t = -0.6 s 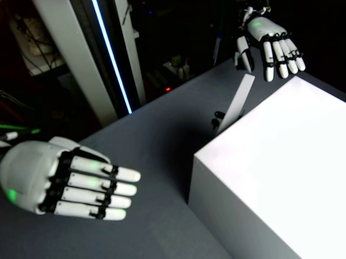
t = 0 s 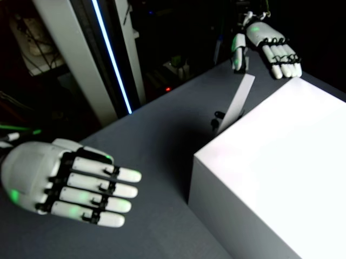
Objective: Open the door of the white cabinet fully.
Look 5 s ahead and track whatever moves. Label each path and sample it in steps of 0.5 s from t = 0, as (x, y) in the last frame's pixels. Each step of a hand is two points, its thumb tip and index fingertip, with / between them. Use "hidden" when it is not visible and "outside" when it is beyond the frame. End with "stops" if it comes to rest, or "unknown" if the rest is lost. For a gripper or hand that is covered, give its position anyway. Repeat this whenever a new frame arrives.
white cabinet door: (228, 133) (228, 133) (227, 132) (227, 132) (219, 130) (208, 128) (195, 127) (185, 130) (177, 133) (174, 135) (166, 140)
right robot hand: (237, 72)/(278, 78) (231, 75)/(270, 85) (225, 79)/(261, 91) (219, 82)/(252, 98) (210, 81)/(238, 99) (203, 82)/(223, 102) (193, 83)/(206, 107) (182, 88)/(191, 111) (174, 94)/(181, 115) (166, 98)/(173, 115) (157, 103)/(163, 114)

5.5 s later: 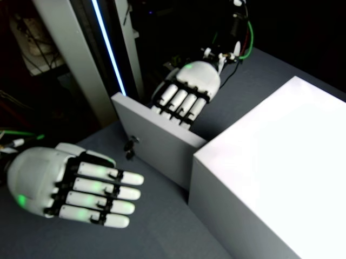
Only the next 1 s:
right robot hand: (152, 103)/(152, 115) (184, 89)/(198, 103) (216, 76)/(243, 91)

